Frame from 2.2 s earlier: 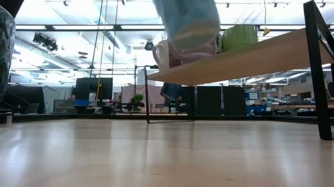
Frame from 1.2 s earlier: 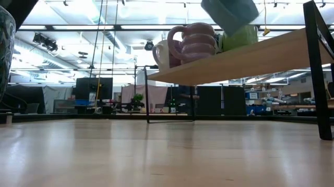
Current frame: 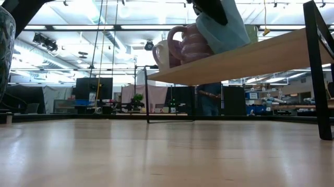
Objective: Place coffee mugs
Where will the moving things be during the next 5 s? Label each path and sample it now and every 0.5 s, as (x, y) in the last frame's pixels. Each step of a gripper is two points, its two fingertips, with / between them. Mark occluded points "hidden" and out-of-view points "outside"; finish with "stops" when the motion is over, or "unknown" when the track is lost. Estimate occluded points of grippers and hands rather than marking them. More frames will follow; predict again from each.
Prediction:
robot's left gripper: (225, 22)/(225, 21) (224, 24)/(225, 21) (229, 18)/(231, 16) (230, 13)/(233, 12) outside outside outside outside outside outside outside

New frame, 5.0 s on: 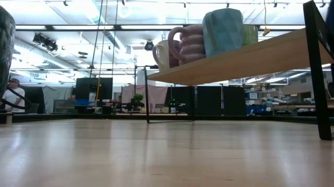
teal and brown glazed mug: (4, 55) (30, 71) (75, 81) (105, 86) (105, 86) (105, 86) (107, 86) (162, 35) (217, 3) (237, 1) (248, 1)
robot's left gripper: outside outside (108, 45)/(110, 37) (142, 47)/(147, 40) (126, 27)/(131, 11) (106, 56)/(100, 46) (115, 80)/(111, 78) (169, 13)/(170, 8) outside outside outside

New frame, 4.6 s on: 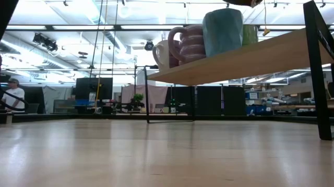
teal and brown glazed mug: (241, 1) (250, 1) (259, 1) (267, 1) (275, 1) (278, 1) (276, 2) (274, 4) (273, 8) (272, 10) (276, 5)

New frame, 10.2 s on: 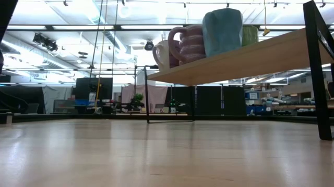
teal and brown glazed mug: hidden hidden hidden (240, 0) (247, 1) (254, 2) (256, 5) (255, 9) (259, 8) (261, 7) (257, 8)
robot's left gripper: outside outside outside outside outside outside outside (223, 6)/(226, 3) (226, 4)/outside stops

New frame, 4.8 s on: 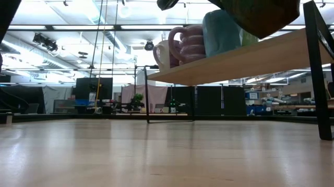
teal and brown glazed mug: (259, 8) (255, 9) (252, 9) (256, 10) (260, 10) (266, 10) (268, 10) (268, 10) (269, 10) (273, 11) (276, 11)
robot's left gripper: (226, 2)/outside (224, 4)/outside (221, 9)/(226, 5) (222, 7)/(228, 1) (228, 0)/outside outside outside outside outside outside outside
robot's right gripper: outside outside outside outside outside outside/(266, 3) outside/(271, 2) outside outside outside/(267, 1) outside/(267, 7)

